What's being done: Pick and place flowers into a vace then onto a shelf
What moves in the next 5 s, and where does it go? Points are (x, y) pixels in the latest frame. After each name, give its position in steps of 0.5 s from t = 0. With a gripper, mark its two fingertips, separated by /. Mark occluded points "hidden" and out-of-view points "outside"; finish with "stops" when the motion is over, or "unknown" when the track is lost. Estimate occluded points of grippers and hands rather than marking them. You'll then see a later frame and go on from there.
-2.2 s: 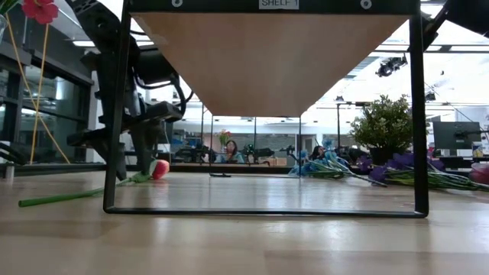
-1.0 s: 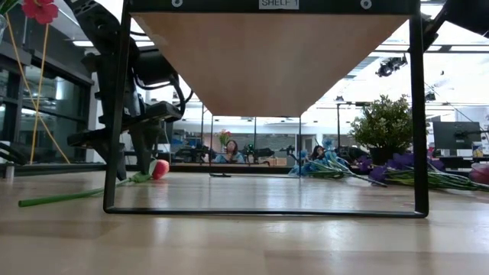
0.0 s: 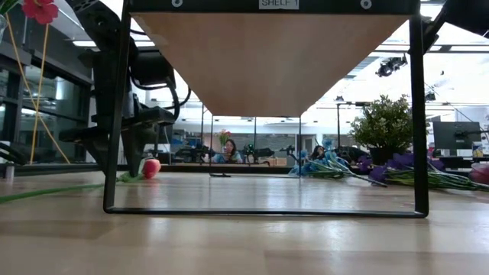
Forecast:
pink tulip with green stem: (99, 183) (99, 183) (94, 182) (106, 174) (130, 163) hidden hidden hidden hidden hidden hidden
robot's left gripper: (125, 187)/(149, 183) (126, 187)/(150, 183) (130, 186)/(138, 186) (138, 183)/(141, 183) (166, 152)/(169, 152) (178, 106)/(181, 106) (185, 51)/(187, 50) (187, 0)/outside outside outside outside

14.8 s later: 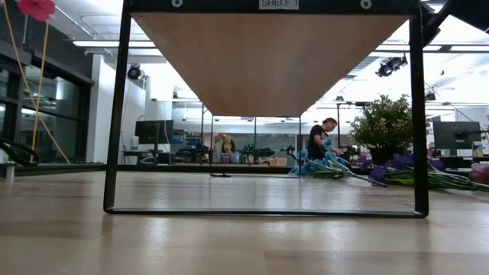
robot's left gripper: outside outside outside outside outside outside (122, 2)/outside (118, 6)/outside stops
robot's right gripper: outside outside outside outside outside/(365, 6) (342, 21)/(355, 29) (351, 59)/(366, 63) (361, 85)/(376, 87) (352, 120)/(369, 126) (347, 135)/(365, 142) (343, 153)/(362, 159)

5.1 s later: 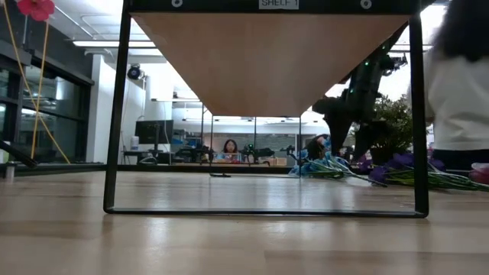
robot's right gripper: (342, 157)/(360, 163) (342, 170)/(361, 175) (341, 172)/(361, 177) (339, 177)/(359, 182) (342, 179)/(362, 183) (348, 181)/(365, 183) (350, 181)/(362, 183) (340, 179)/(343, 180) (336, 177)/(337, 178) (333, 175)/(333, 176) (337, 178)/(338, 178)

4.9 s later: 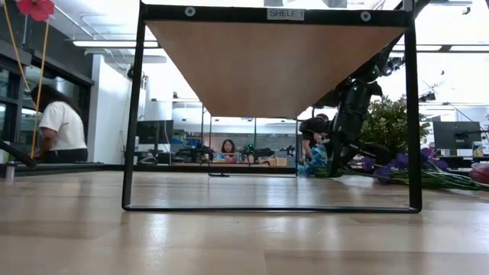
blue flower bunch: (322, 164) (322, 164) (325, 159) (335, 133) (342, 87) (347, 45) (354, 11) hidden hidden hidden hidden
robot's left gripper: (115, 8)/outside (113, 8)/outside (113, 9)/outside (112, 9)/outside (111, 9)/outside (110, 9)/outside (105, 10)/outside (105, 10)/outside stops
robot's right gripper: (338, 177)/(338, 178) (338, 178)/(338, 178) (342, 171)/(342, 172) (342, 140)/(343, 140) (337, 94)/(337, 95) (337, 48)/(338, 49) (343, 19)/(343, 19) outside outside outside outside

